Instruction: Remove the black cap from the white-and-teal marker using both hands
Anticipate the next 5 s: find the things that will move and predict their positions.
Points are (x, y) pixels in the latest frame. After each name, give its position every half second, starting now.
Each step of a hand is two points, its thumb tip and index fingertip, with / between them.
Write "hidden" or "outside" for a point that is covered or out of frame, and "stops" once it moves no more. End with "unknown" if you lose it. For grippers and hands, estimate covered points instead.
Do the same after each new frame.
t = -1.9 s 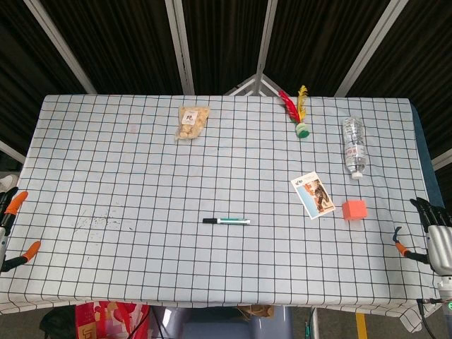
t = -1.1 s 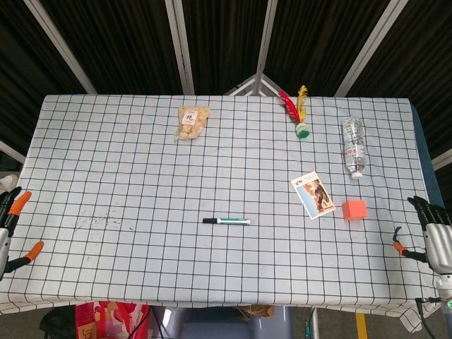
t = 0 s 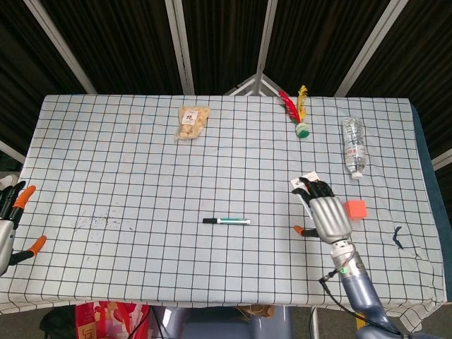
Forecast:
left robot hand: (45, 237)/(35, 186) (48, 234)/(38, 183) (54, 230)/(47, 180) (54, 230)/(47, 180) (54, 228)/(47, 179) (48, 227)/(39, 178) (47, 227)/(37, 178) (44, 227)/(33, 178) (40, 227)/(28, 177) stops
right robot hand: (295, 227)/(292, 191) (256, 232)/(252, 203) (245, 236)/(242, 210) (239, 230)/(237, 211) (237, 230)/(235, 215) (237, 229)/(234, 214) (235, 228)/(232, 214) (233, 228)/(230, 215) (232, 227)/(228, 215) stops

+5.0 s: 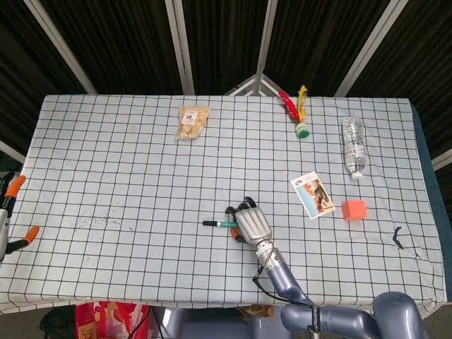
white-and-teal marker: (232, 225) (232, 225) (232, 226) (232, 228) (232, 226) (238, 212) (250, 197) (255, 186) (240, 181) (220, 185) (206, 182)
black marker cap: (210, 223) (210, 223) (210, 223) (210, 225) (210, 224) (214, 209) (222, 195) (224, 184) (208, 180) (188, 184) (174, 181)
left robot hand: (37, 227)/(24, 177) (36, 227)/(21, 177) (31, 227)/(16, 177) (28, 227)/(12, 176) (29, 226)/(12, 175) (43, 223)/(29, 173) (79, 220)/(75, 169) (110, 214)/(111, 165) (133, 208)/(140, 169) (140, 199)/(146, 164) (138, 199)/(145, 167)
right robot hand: (232, 228)/(227, 213) (231, 230)/(226, 215) (231, 230)/(226, 216) (230, 231)/(227, 223) (231, 230)/(228, 222) (237, 216)/(233, 207) (248, 201)/(244, 192) (253, 189)/(248, 180) (238, 185)/(232, 175) (218, 189)/(213, 179) (204, 186)/(199, 177)

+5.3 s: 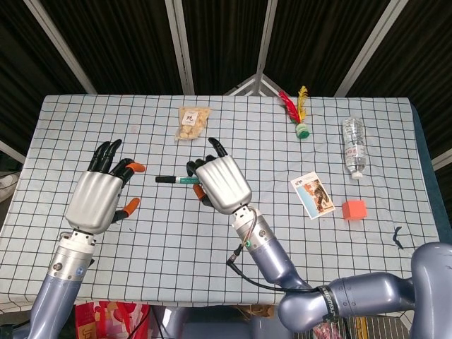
white-and-teal marker: (198, 181) (194, 181) (187, 182) (191, 181) stops
black marker cap: (165, 179) (160, 180) (153, 183) (157, 180) stops
left robot hand: (138, 199)/(144, 169) (143, 196)/(148, 173) (155, 191)/(159, 174) (157, 192)/(160, 177) (156, 190)/(159, 177) (156, 189)/(157, 177) (156, 187)/(157, 178) (154, 186)/(154, 177) stops
right robot hand: (196, 185)/(191, 175) (191, 185)/(186, 175) (185, 187)/(179, 177) (189, 185)/(183, 176) stops

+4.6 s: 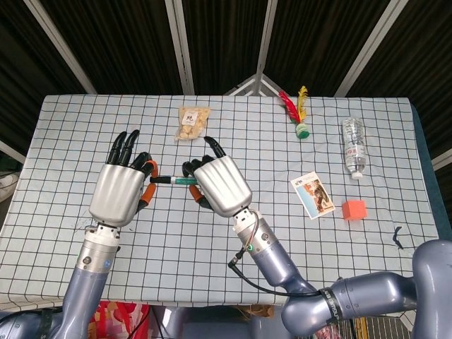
white-and-teal marker: (194, 181) (195, 180) (195, 179) (196, 178) (197, 178) (198, 179) (197, 179) (196, 179) (199, 177) (207, 171) (227, 182)
black marker cap: (160, 179) (161, 178) (161, 178) (162, 176) (164, 176) (164, 177) (163, 177) (162, 177) (160, 176) (156, 175) (124, 173)
left robot hand: (153, 184)/(154, 177) (154, 182)/(154, 176) (155, 183)/(159, 167) (155, 184)/(160, 166) (156, 184)/(159, 171) (158, 183)/(160, 173) (157, 182)/(159, 173) (156, 180)/(158, 172) (151, 180)/(153, 172) (148, 178)/(149, 170) (116, 177)/(116, 169)
right robot hand: (191, 186)/(186, 176) (191, 185)/(186, 175) (192, 184)/(187, 174) (193, 183)/(188, 173) (194, 183)/(189, 173) (195, 183)/(190, 173) (194, 184)/(189, 174) (193, 184)/(188, 174) (199, 182)/(194, 172) (210, 176)/(205, 166) (228, 186)/(225, 179)

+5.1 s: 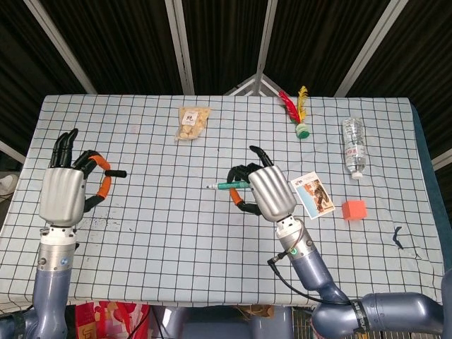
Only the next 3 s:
white-and-teal marker: (232, 186) (240, 200) (244, 211) (243, 213) (241, 213) (242, 218) (239, 225)
black marker cap: (116, 173) (113, 187) (131, 197) (131, 200) (122, 200) stops
left robot hand: (108, 177)/(108, 169) (107, 190)/(107, 182) (120, 199)/(121, 190) (133, 205)/(135, 183) (129, 204)/(129, 170) (114, 199)/(110, 163) (102, 199)/(96, 160)
right robot hand: (232, 189)/(229, 182) (238, 203)/(236, 198) (241, 213)/(239, 209) (240, 215)/(238, 211) (239, 216)/(237, 211) (244, 220)/(242, 209) (254, 224)/(254, 187)

